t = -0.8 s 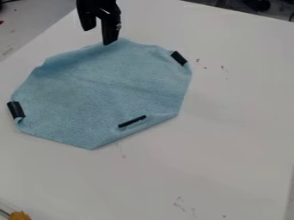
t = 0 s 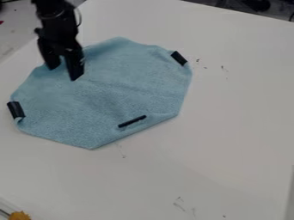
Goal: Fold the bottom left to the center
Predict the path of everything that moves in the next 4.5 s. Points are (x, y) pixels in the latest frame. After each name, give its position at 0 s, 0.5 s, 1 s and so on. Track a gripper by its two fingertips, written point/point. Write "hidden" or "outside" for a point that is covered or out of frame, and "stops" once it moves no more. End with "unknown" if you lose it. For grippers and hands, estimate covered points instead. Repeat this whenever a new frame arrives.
light blue cloth with black tabs: (101, 93) (101, 93) (101, 93) (100, 92) (80, 102) (63, 110) (77, 107) (96, 103) (104, 102) (105, 101)
black robot gripper: (54, 68)/(76, 79) (10, 97)/(32, 110) (1, 109)/(25, 118) (3, 113)/(24, 120) outside outside outside (79, 97)/(86, 101) (92, 92)/(105, 99) (99, 77)/(125, 90)

